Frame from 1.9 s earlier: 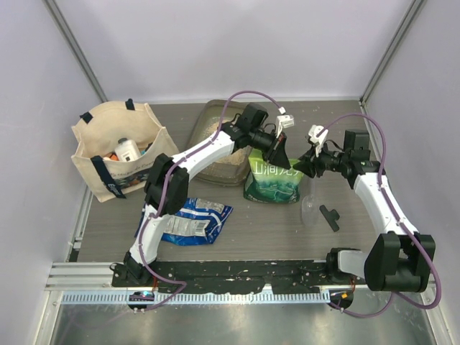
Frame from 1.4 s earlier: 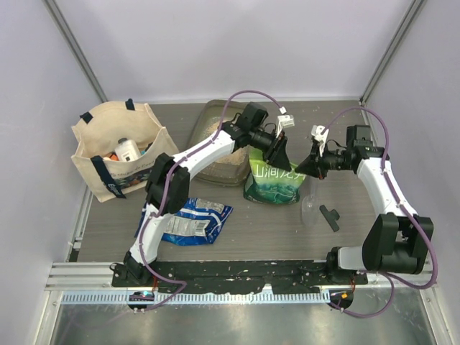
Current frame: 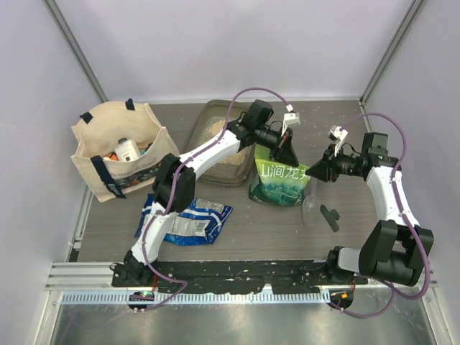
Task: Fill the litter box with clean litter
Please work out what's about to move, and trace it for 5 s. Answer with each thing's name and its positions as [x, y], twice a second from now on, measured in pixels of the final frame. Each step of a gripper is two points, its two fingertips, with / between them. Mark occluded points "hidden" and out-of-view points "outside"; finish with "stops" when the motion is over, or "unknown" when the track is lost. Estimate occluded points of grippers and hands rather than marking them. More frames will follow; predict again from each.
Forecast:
black bag clip: [330, 218] [330, 218] [330, 218] [330, 218] [330, 218] [330, 218] [333, 212] [348, 176] [346, 160] [325, 151] [301, 143]
robot's left gripper: [298, 165]/[298, 165] [300, 162]/[300, 166] [303, 169]/[303, 170] [301, 168]/[301, 168] [296, 161]/[296, 161] [296, 161]/[296, 161] [296, 161]/[296, 161] [296, 161]/[296, 161] [296, 158]/[298, 163] [290, 127]/[295, 144] [278, 129]/[277, 147]
robot's right gripper: [307, 172]/[308, 169] [306, 171]/[307, 170] [304, 168]/[305, 168] [333, 153]/[344, 148] [336, 219]/[347, 216] [336, 218]/[342, 217] [334, 217]/[334, 217] [353, 176]/[353, 176] [349, 165]/[349, 165] [337, 150]/[337, 150] [296, 151]/[296, 151]

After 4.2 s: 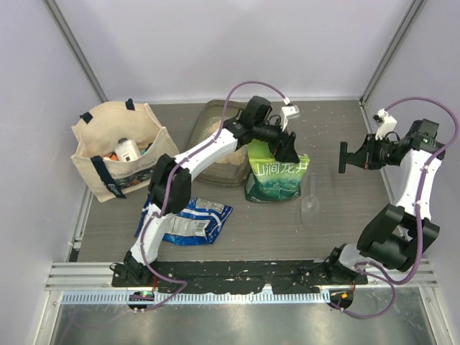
black bag clip: [345, 157] [306, 146] [296, 141] [286, 136] [282, 135] stops
robot's left gripper: [293, 147]/[299, 160] [276, 122]/[278, 145] [279, 139]/[279, 147] [276, 132]/[276, 132] [274, 130]/[274, 130] [275, 130]/[275, 131] [275, 129]/[275, 129] [276, 125]/[275, 130] [276, 127]/[276, 127] [275, 126]/[275, 127] [275, 123]/[274, 128]
robot's right gripper: [348, 161]/[348, 161] [312, 150]/[312, 150] [292, 150]/[292, 150] [293, 135]/[307, 122] [283, 129]/[291, 120] [282, 131]/[287, 124] [281, 131]/[286, 126] [282, 130]/[284, 127] [281, 129]/[285, 124] [282, 123]/[286, 119] [282, 124]/[282, 123]

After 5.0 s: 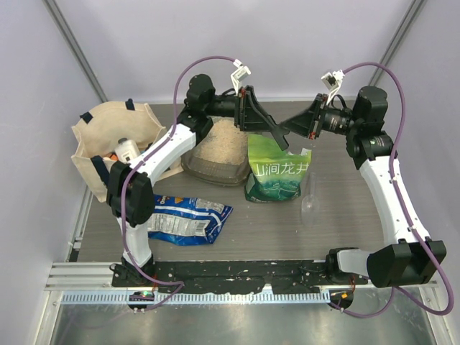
black bag clip: [280, 133] [307, 117] [311, 145] [311, 156] [311, 161] [315, 163] [331, 161] [328, 161] [319, 160] [318, 155] [315, 160]
robot's left gripper: [275, 124]/[274, 128] [270, 118]/[273, 127] [279, 148]/[278, 157] [285, 156]/[283, 167] [296, 164]/[293, 175] [297, 168]/[296, 172] [300, 167]/[300, 169] [302, 160]/[301, 173] [300, 155]/[299, 171] [295, 157]/[295, 169] [303, 160]/[302, 169]
robot's right gripper: [282, 124]/[282, 123] [311, 110]/[312, 109] [312, 139]/[313, 138] [310, 150]/[311, 149] [309, 156]/[310, 155] [316, 153]/[317, 152] [330, 159]/[330, 157] [325, 158]/[325, 156] [317, 158]/[317, 156] [315, 152]/[315, 150] [313, 157]/[313, 156]

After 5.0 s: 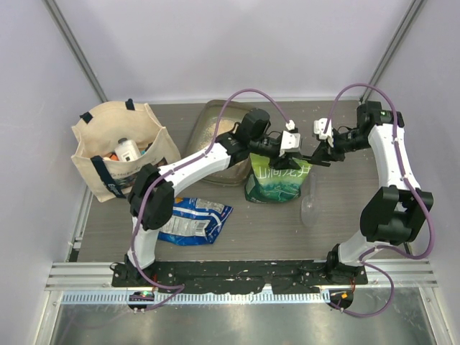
black bag clip: [315, 160] [314, 162] [314, 163] [318, 163] [331, 157] [329, 165] [323, 167] [315, 167] [309, 168] [303, 169] [296, 170]
robot's left gripper: [303, 160]/[301, 169] [304, 162]/[302, 174] [303, 166]/[301, 174] [302, 168]/[302, 171] [301, 168]/[301, 168] [302, 169]/[302, 169] [302, 169]/[302, 169] [295, 162]/[295, 169] [277, 168]/[276, 175] stops
robot's right gripper: [313, 157]/[313, 156] [312, 159]/[312, 158] [312, 160]/[312, 159] [318, 157]/[318, 156] [329, 155]/[329, 154] [327, 163]/[327, 162] [319, 165]/[319, 163] [311, 165]/[311, 163] [305, 166]/[305, 164] [299, 167]/[299, 165] [293, 166]/[293, 164]

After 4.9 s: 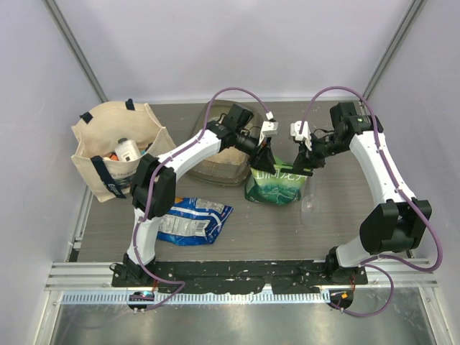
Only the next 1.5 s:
robot's left gripper: [277, 170]/[276, 174] [277, 167]/[277, 173] [271, 157]/[271, 166] [238, 121]/[244, 136]
robot's right gripper: [294, 166]/[294, 164] [290, 166]/[290, 164] [287, 172]/[287, 164] [288, 141]/[295, 127]

